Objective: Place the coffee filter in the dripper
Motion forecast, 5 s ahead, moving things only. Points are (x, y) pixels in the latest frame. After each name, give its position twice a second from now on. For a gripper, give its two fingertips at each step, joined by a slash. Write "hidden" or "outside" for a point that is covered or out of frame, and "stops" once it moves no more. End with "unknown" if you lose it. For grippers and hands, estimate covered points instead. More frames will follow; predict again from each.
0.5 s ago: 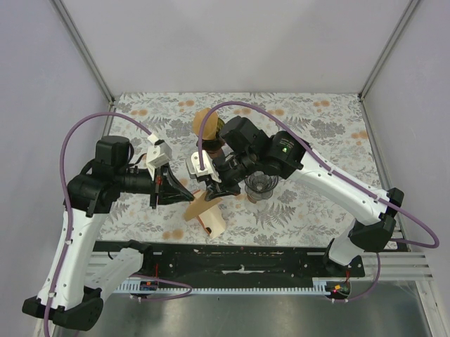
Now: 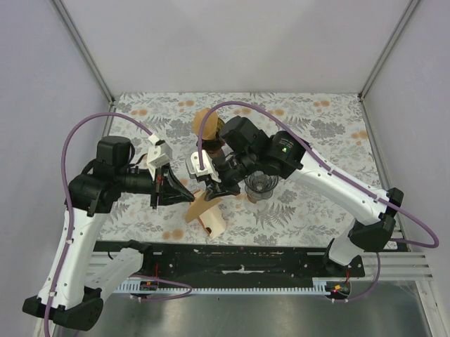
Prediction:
brown paper coffee filter: (201, 206) (201, 204) (201, 199) (200, 196) (198, 194) (183, 158) (177, 147) (176, 148) (174, 146) (171, 148) (175, 146)
left gripper: (195, 198)/(193, 200) (194, 196)/(193, 200) (193, 191)/(191, 196) (193, 192)/(191, 195) (193, 188)/(191, 192) (176, 152)/(175, 155) (170, 146)/(169, 149) (170, 144)/(169, 148) stops
right gripper: (205, 199)/(208, 201) (204, 197)/(207, 199) (204, 195)/(207, 197) (203, 189)/(207, 191) (201, 185)/(206, 188) (198, 160)/(217, 176) (171, 159)/(187, 176) (171, 152)/(188, 172) (177, 145)/(190, 164) (172, 145)/(183, 166) (174, 141)/(185, 162)

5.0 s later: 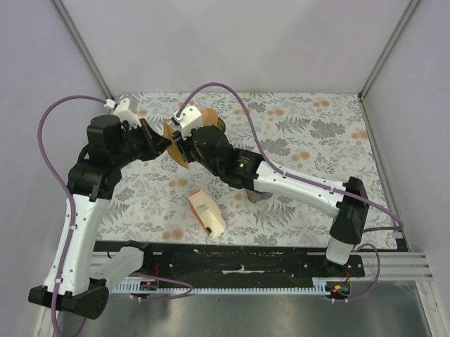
brown paper coffee filter: (175, 146) (172, 149) (172, 149) (174, 148) (180, 144) (177, 144) (175, 143) (175, 141) (180, 138) (204, 150) (231, 162)
left gripper: (172, 142)/(170, 145) (169, 143)/(167, 146) (170, 144)/(169, 146) (170, 144)/(168, 146) (171, 142)/(169, 145) (171, 139)/(169, 143) (172, 137)/(170, 141) (174, 135)/(171, 138) (172, 135)/(170, 140) (189, 134)/(179, 147) (216, 147)/(205, 158)
right gripper: (174, 141)/(186, 161) (170, 144)/(182, 166) (173, 143)/(185, 162) (180, 140)/(190, 158) (188, 134)/(196, 155) (183, 137)/(193, 157) (180, 139)/(189, 160) (179, 140)/(189, 161) (189, 136)/(197, 154) (210, 136)/(219, 154) (238, 151)/(244, 163)

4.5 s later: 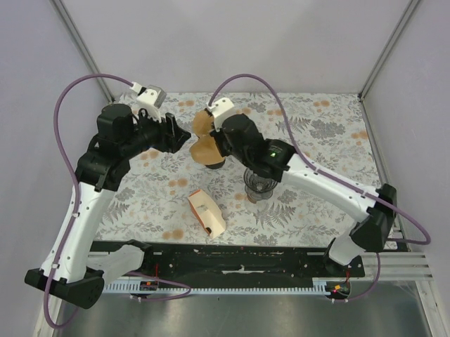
brown paper coffee filter: (207, 151) (233, 163) (260, 175) (259, 174) (258, 172) (259, 173) (256, 172) (256, 177) stops
left gripper: (191, 134)/(180, 148) (219, 148)/(207, 159) (247, 163)/(234, 169) (248, 164)/(240, 169) (249, 164)/(245, 168) (249, 164)/(246, 168) (247, 163)/(244, 166) (247, 156)/(239, 163) (243, 158)/(231, 164) stops
right gripper: (212, 136)/(221, 154) (240, 152)/(247, 164) (268, 169)/(273, 174) (268, 168)/(274, 173) (267, 167)/(274, 172) (263, 165)/(275, 174) (261, 176)/(269, 182) (259, 181)/(266, 186) (254, 183)/(260, 187) (256, 185)/(263, 189) (256, 180)/(263, 184)

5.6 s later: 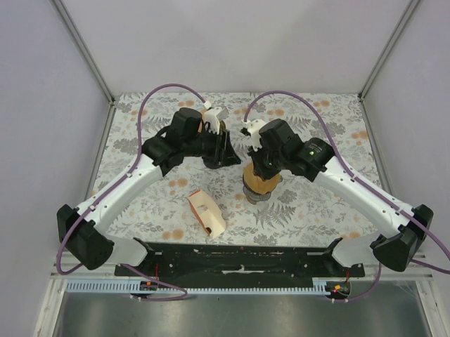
left gripper: (241, 161)/(227, 166) (220, 136)/(211, 143) (208, 121)/(202, 129) (218, 129)/(213, 134) (218, 130)/(212, 135) (217, 130)/(211, 135) (214, 128)/(208, 133) (211, 126)/(205, 131) (197, 115)/(191, 124) (152, 122)/(140, 122) (134, 159)/(123, 159)
right gripper: (257, 175)/(264, 179) (254, 170)/(265, 177) (254, 166)/(267, 176) (259, 166)/(272, 179) (259, 166)/(272, 179) (259, 166)/(272, 179) (259, 166)/(272, 180) (259, 166)/(273, 179) (266, 161)/(279, 174) (311, 139)/(329, 140) (322, 150)/(337, 157)

